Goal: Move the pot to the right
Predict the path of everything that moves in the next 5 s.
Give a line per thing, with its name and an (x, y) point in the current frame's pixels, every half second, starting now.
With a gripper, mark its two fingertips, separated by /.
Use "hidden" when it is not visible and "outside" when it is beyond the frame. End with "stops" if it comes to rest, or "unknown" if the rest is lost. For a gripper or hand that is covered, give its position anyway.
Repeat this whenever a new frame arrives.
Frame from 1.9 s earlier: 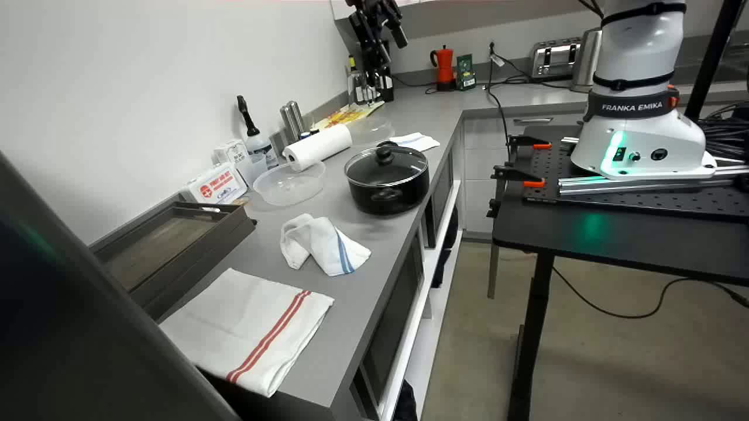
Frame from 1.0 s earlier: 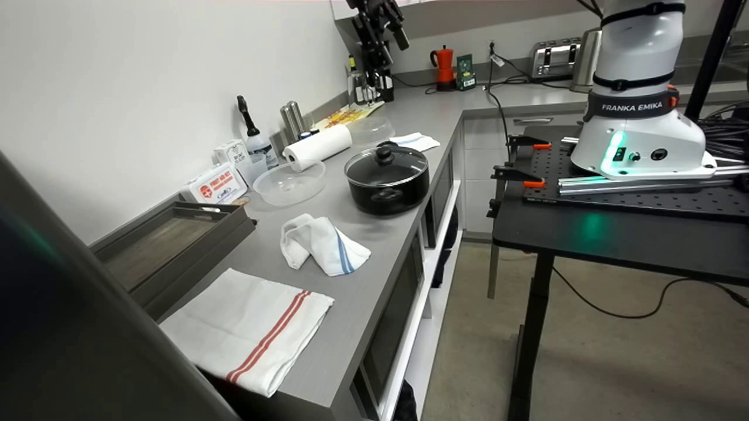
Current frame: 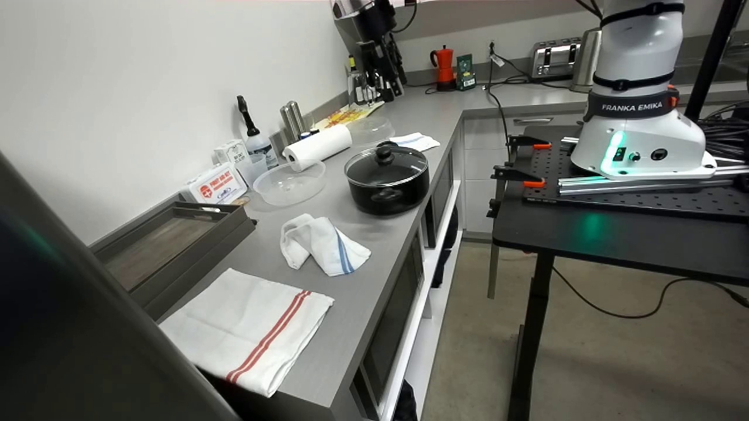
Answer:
gripper: (402, 84)/(399, 97) (390, 107)/(390, 119) (389, 136)/(389, 148) (388, 161)/(390, 172) (388, 177)/(390, 188) (395, 189)/(398, 200) (395, 194)/(399, 205) (389, 192)/(393, 202) stops

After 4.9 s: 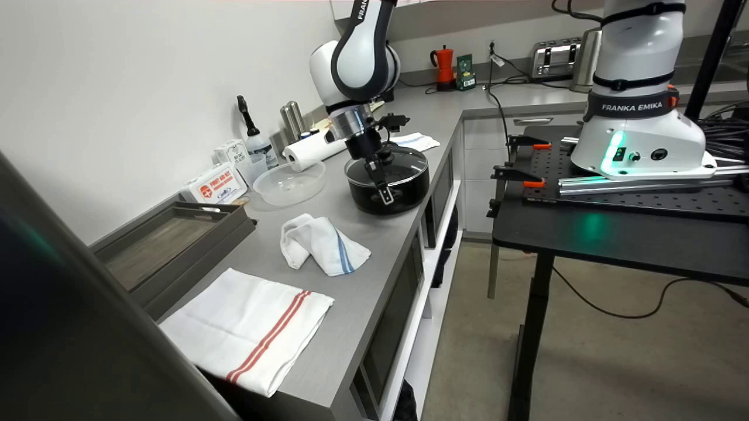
black pot with glass lid: (387, 180) (387, 180) (387, 180) (387, 180) (387, 180) (387, 180) (387, 180) (386, 180) (386, 176) (385, 168) (383, 162)
gripper: (385, 194)/(389, 203) (386, 195)/(390, 204) (393, 202)/(397, 212) (390, 203)/(394, 212) (389, 203)/(393, 212) (389, 205)/(391, 211) (391, 207)/(391, 208) (390, 206)/(391, 208) (388, 200)/(388, 202) (384, 189)/(384, 191) (378, 178)/(378, 179)

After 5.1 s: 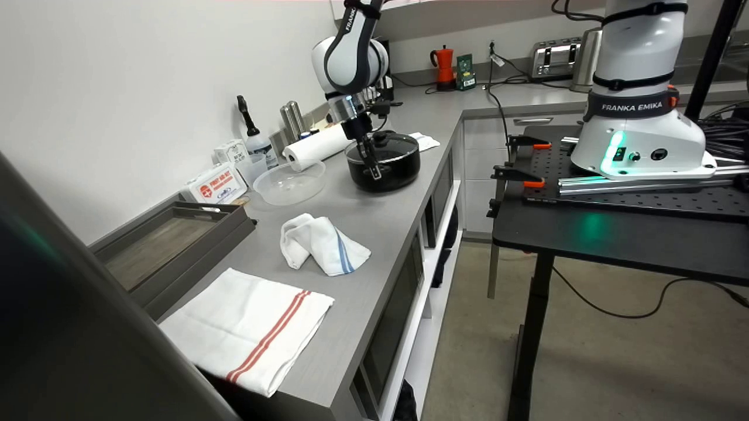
black pot with glass lid: (383, 161) (383, 156) (382, 152) (377, 151) (373, 150) (366, 149) (360, 148) stops
gripper: (378, 177)/(378, 178) (379, 171)/(379, 173) (374, 165)/(374, 167) (371, 165)/(371, 167) (369, 164)/(369, 165) (368, 160)/(368, 161) (365, 155)/(366, 156) (363, 152)/(364, 154) (363, 153)/(365, 155) (363, 152)/(365, 155) (358, 146)/(364, 155)

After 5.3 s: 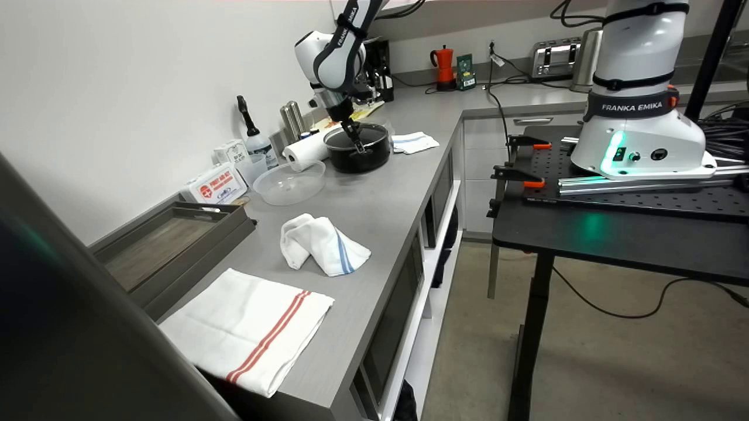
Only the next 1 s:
gripper: (356, 141)/(362, 151) (354, 123)/(356, 133) (372, 110)/(366, 116)

